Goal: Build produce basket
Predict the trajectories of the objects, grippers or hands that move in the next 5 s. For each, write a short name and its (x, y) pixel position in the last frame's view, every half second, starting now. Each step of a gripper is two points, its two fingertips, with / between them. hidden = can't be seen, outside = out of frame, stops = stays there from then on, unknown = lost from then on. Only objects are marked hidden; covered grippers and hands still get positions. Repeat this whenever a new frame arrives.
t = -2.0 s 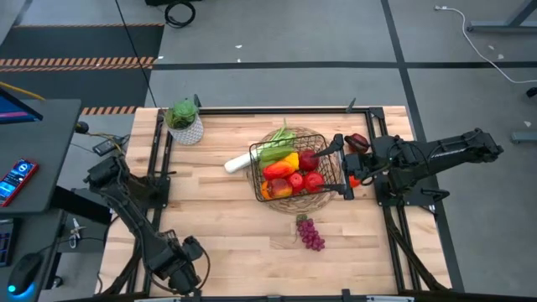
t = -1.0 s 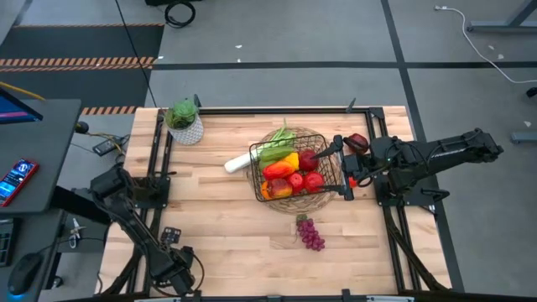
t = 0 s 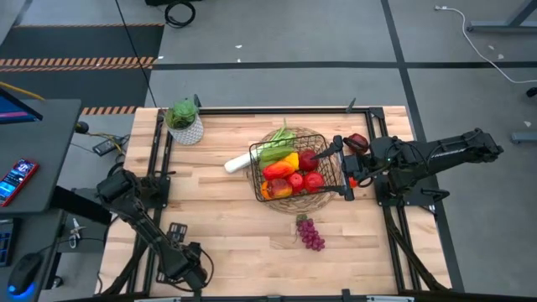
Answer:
red-yellow apple: hidden hidden hidden hidden hidden hidden hidden (268, 218) (291, 217) (290, 203) (289, 188)
robot's left gripper: (169, 242)/(165, 259) (183, 235)/(180, 255) (195, 240)/(195, 261) (211, 237)/(215, 257) (210, 239)/(210, 260) (208, 240)/(208, 257) (230, 216)/(227, 233) (279, 211)/(267, 224) (306, 207)/(297, 228) (305, 190)/(304, 210) (300, 188)/(300, 208)
robot's right gripper: (315, 188)/(309, 160) (315, 188)/(310, 161) (315, 188)/(310, 161) (315, 188)/(310, 161) (315, 189)/(310, 162) (315, 189)/(310, 162) (323, 189)/(317, 163) (335, 188)/(329, 164) (338, 194)/(332, 173) stops

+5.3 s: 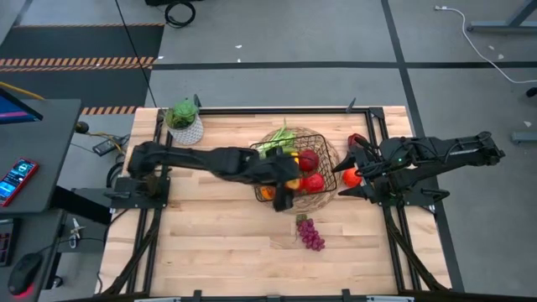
red-yellow apple: (289, 180) hidden hidden hidden hidden hidden hidden hidden hidden hidden (263, 170)
robot's left gripper: (294, 171)/(298, 190) (265, 158)/(270, 174) (265, 160)/(269, 176) (264, 163)/(269, 179) (264, 160)/(269, 176) (269, 162)/(272, 178) (276, 159)/(279, 179) (285, 157)/(286, 181) (301, 154)/(300, 180) (282, 162)/(281, 188) (255, 167)/(256, 194)
robot's right gripper: (338, 194)/(331, 173) (338, 194)/(331, 173) (338, 194)/(332, 173) (338, 195)/(332, 174) (339, 197)/(331, 175) (347, 201)/(335, 180) (347, 200)/(335, 180) (347, 200)/(335, 180) (345, 201)/(333, 180) (337, 195)/(326, 174) (335, 163)/(344, 143)

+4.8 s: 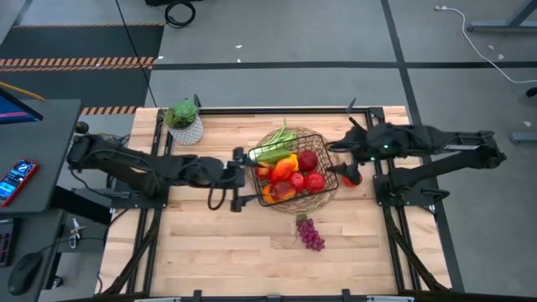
orange-red tomato: (352, 177) (352, 177) (352, 179) hidden hidden (341, 219) (338, 212) (339, 215) stops
robot's left gripper: (265, 166)/(265, 192) (243, 170)/(244, 196) (234, 177)/(235, 204) (230, 177)/(232, 204) (230, 177)/(232, 204) (230, 177)/(233, 204) (230, 174)/(233, 201) (219, 171)/(224, 198) (214, 180)/(217, 206) (208, 177)/(211, 202) (210, 179)/(213, 203)
robot's right gripper: (325, 171)/(327, 151) (348, 172)/(357, 152) (352, 181)/(362, 163) (347, 184)/(358, 166) (344, 191)/(354, 174) (337, 228)/(344, 211) (337, 236)/(345, 214) (335, 222)/(345, 202) (331, 223)/(342, 203) (338, 225)/(349, 206) (339, 228)/(349, 211)

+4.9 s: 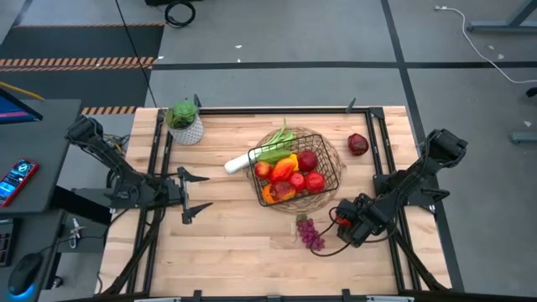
orange-red tomato: (342, 218) (341, 218) (339, 221) (337, 220) (326, 190) (321, 174) (314, 178) (309, 180) (309, 172) (307, 169) (304, 165)
robot's right gripper: (339, 228)/(350, 210) (338, 226)/(345, 211) (333, 235)/(333, 218) (331, 240)/(322, 222) (310, 198)/(305, 184) (313, 172)/(307, 162) (299, 193)/(300, 174) (300, 191)/(295, 171) (298, 173)/(300, 153) (301, 185)/(300, 165) (300, 168)/(307, 151)

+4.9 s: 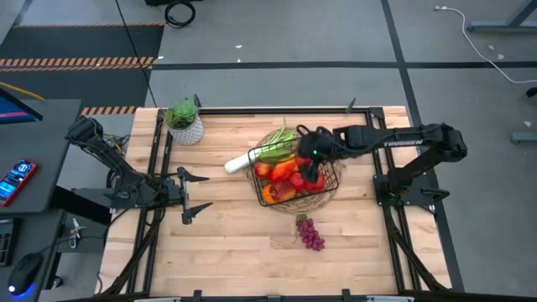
dark red apple: (357, 144) (357, 144) (357, 144) (357, 144) (357, 144) (355, 141) (348, 137) (342, 139) stops
robot's right gripper: (298, 169)/(304, 150) (306, 174)/(315, 157) (324, 155)/(333, 135) (345, 134)/(361, 122) (348, 145)/(365, 137) (348, 147)/(366, 142) (339, 143)/(357, 140) (340, 157)/(357, 151) (338, 144)/(355, 136) (332, 138)/(349, 129) (332, 145)/(349, 138)

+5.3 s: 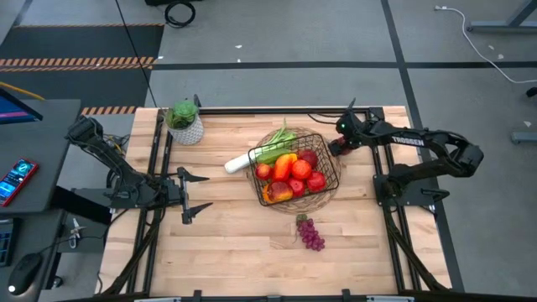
dark red apple: (343, 144) (334, 122) (300, 140) (281, 170) (281, 161) (282, 167) (289, 156) (294, 160) (296, 154) (295, 133) (291, 149)
robot's right gripper: (333, 146)/(348, 140) (324, 126)/(337, 119) (293, 138)/(298, 130) (276, 181)/(273, 160) (276, 173)/(271, 154) (280, 174)/(272, 163) (280, 160)/(289, 138) (284, 168)/(282, 156) (293, 156)/(281, 142) (296, 122)/(290, 108) (288, 166)/(293, 152)

